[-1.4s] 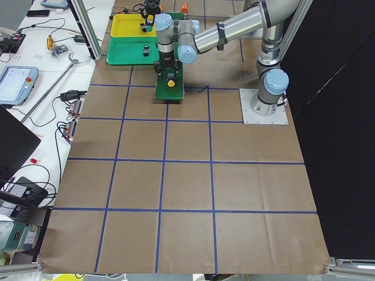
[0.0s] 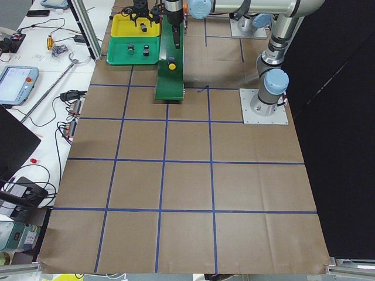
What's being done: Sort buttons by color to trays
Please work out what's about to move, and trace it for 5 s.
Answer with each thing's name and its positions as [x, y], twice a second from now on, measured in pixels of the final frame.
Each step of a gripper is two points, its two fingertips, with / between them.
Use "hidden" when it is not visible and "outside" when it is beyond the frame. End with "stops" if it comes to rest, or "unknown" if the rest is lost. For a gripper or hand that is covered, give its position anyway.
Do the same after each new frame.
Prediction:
yellow push button: [172, 64] [172, 58] [172, 53] [173, 48] [170, 40] [165, 31] [155, 24] [142, 22] [133, 23] [134, 27] [134, 28]
robot's left gripper: [178, 49]/[177, 37] [174, 44]/[175, 32] stops
robot's right gripper: [151, 29]/[137, 28] [169, 21]/[156, 22] [175, 34]/[161, 34] [180, 47]/[167, 47] [179, 46]/[168, 46] [171, 37]/[166, 37] [155, 24]/[149, 23] [138, 23]/[133, 22] [135, 26]/[130, 25] [139, 21]/[127, 17] [153, 10]/[144, 4]

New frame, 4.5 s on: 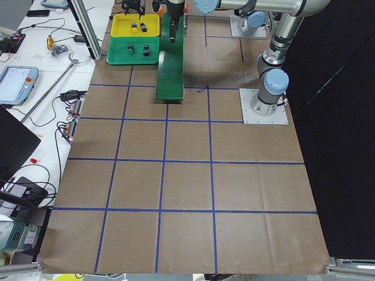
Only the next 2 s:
robot's right gripper: [139, 21]/[127, 16] [154, 10]/[144, 4] outside outside outside

